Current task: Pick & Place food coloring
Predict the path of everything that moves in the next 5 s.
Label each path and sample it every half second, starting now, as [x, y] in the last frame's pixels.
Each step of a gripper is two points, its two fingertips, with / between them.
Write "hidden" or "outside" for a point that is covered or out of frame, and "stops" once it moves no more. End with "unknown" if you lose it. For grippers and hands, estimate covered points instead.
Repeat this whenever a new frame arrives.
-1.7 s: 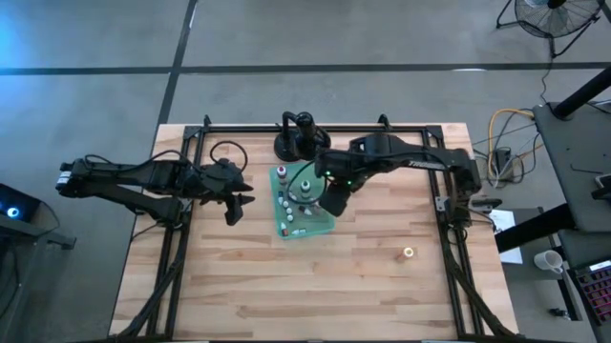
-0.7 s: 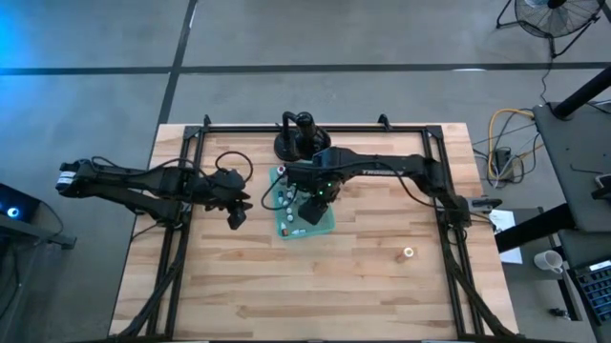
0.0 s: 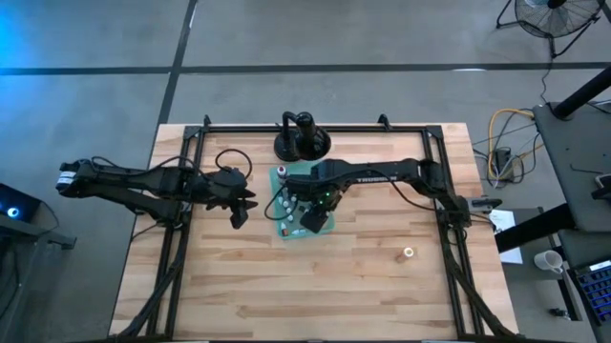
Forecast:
robot's right gripper: [322, 218]/[328, 210] [323, 212]/[331, 201] [375, 231]/[376, 216] [409, 252]/[408, 237] [410, 257]/[408, 242] [413, 259]/[412, 245] [409, 258]/[407, 244] [409, 257]/[408, 246] [407, 256]/[407, 248] [377, 205]/[380, 199] [342, 168]/[345, 163]

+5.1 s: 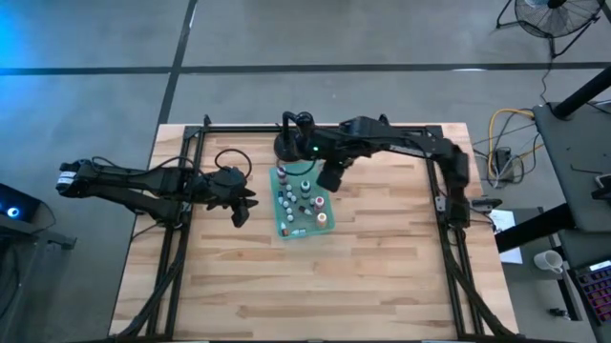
robot's right gripper: [335, 167]/[338, 161] [325, 173]/[327, 167] [322, 183]/[324, 177] [322, 188]/[324, 182] [325, 190]/[326, 185] [321, 190]/[323, 184] [319, 192]/[322, 185] [317, 192]/[321, 183] [319, 188]/[322, 176] [374, 194]/[380, 182] [375, 202]/[376, 192]

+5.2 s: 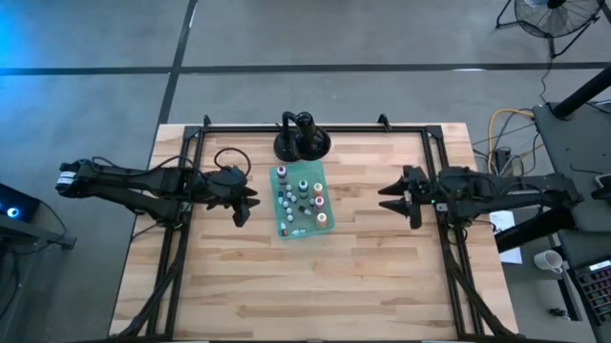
robot's left gripper: [257, 193]/[260, 199] [259, 192]/[261, 198] [259, 192]/[262, 198] [262, 190]/[264, 197] [266, 188]/[268, 195] [254, 185]/[254, 193] [238, 188]/[238, 195] [233, 190]/[232, 197] [242, 197]/[241, 203] stops

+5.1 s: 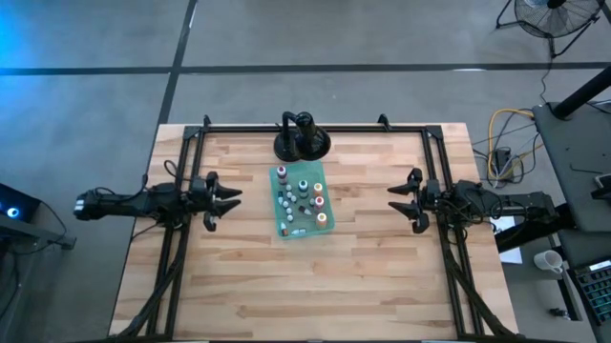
robot's left gripper: [242, 195]/[243, 202] [239, 183]/[240, 189] [239, 183]/[240, 189] [241, 196]/[241, 204] stops

